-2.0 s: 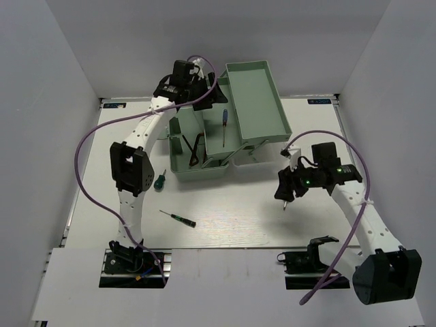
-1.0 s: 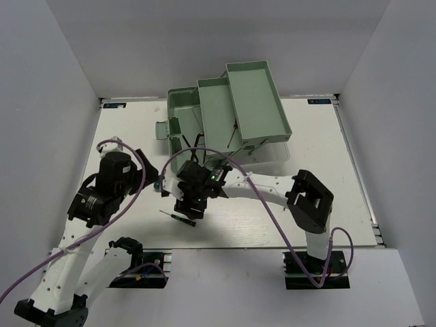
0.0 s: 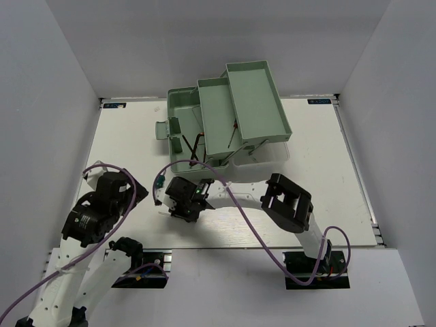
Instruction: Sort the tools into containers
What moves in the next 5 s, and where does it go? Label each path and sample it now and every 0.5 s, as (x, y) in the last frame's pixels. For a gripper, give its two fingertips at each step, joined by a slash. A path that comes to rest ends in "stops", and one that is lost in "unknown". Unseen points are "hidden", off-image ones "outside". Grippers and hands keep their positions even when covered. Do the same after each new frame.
thin black and green screwdriver: (178, 217) (192, 163) (206, 109) (218, 127) (218, 127) (213, 131) (209, 133) stops
stubby green screwdriver: (160, 181) (160, 181) (160, 181) (160, 181) (160, 181) hidden hidden (250, 100) (263, 118) stops
stubby green screwdriver with orange cap: hidden (287, 196) (287, 196) (287, 196) (287, 196) (287, 196) (287, 196) (287, 196) (287, 196) (291, 194) (325, 167)
robot's left gripper: (124, 205)/(143, 188) (135, 192)/(155, 179) (143, 179)/(165, 176) (147, 177)/(168, 177) (155, 182)/(165, 182) (152, 177)/(160, 176) (194, 90)/(201, 91) (249, 100)/(254, 100) (249, 94)/(264, 93) (188, 115)/(210, 113) (159, 161)/(181, 153)
robot's right gripper: (189, 218)/(189, 218) (202, 168)/(202, 166) (214, 122)/(216, 120) (216, 129)/(228, 122) (237, 128)/(250, 123) (274, 136)/(274, 136) (290, 184)/(299, 182) (290, 199)/(303, 199) (285, 198)/(299, 200) (288, 194)/(294, 195) (321, 166)/(328, 167)

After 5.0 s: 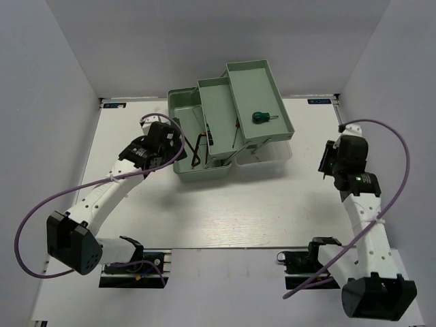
stubby green screwdriver: (263, 118) (263, 118) (260, 117) (260, 119) (260, 119) (260, 119) (260, 119) (260, 119) (259, 119) (253, 117) (245, 118)
stubby green screwdriver with orange cap: (326, 166) (291, 98) (274, 107) (276, 110) (276, 110) (276, 110) (276, 110) (276, 110) (276, 110) (271, 110) (263, 110)
robot's left gripper: (159, 161)/(180, 153) (159, 164)/(179, 155) (174, 151)/(194, 147) (175, 150)/(196, 147) (204, 147)/(221, 151) (262, 158)/(266, 163) (269, 160)/(279, 177) (268, 161)/(270, 165) (268, 161)/(269, 163) (266, 155)/(267, 157) (266, 148)/(267, 150)
robot's right gripper: (323, 162)/(330, 163) (285, 101)/(290, 100) (260, 105)/(270, 104) (321, 90)/(322, 90) (292, 149)/(301, 152) (301, 164)/(301, 164) (306, 167)/(312, 168) (304, 170)/(311, 171) (303, 169)/(313, 171) (305, 165)/(310, 167) (285, 154)/(285, 154)

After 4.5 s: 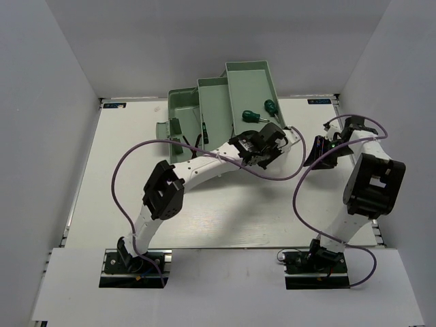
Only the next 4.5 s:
thin black and green screwdriver: (205, 131) hidden hidden (193, 133) (188, 135) hidden hidden hidden hidden hidden
stubby green screwdriver: (253, 117) (246, 118) (238, 118) (229, 117) (214, 122) (196, 132) stops
stubby green screwdriver with orange cap: (272, 110) (263, 110) (254, 110) (247, 110) (231, 113) (209, 125) (204, 128) stops
green toolbox with clear lid: (228, 123) (227, 121) (226, 120) (225, 119) (214, 116) (200, 124) (198, 126) stops
robot's left gripper: (266, 156)/(267, 157) (266, 148)/(267, 150) (259, 132)/(274, 146) (156, 125)/(184, 123) (145, 189)/(166, 181) (142, 187)/(161, 176) (129, 177)/(148, 164) (131, 170)/(152, 159) (132, 169)/(152, 158) (140, 158)/(161, 152)
robot's right gripper: (304, 166)/(311, 168) (287, 155)/(287, 155) (271, 145)/(271, 145) (269, 139)/(269, 139) (260, 125)/(260, 125) (228, 132)/(228, 132) (245, 136)/(247, 135) (232, 155)/(233, 154) (229, 154)/(230, 153) (259, 158)/(276, 144)

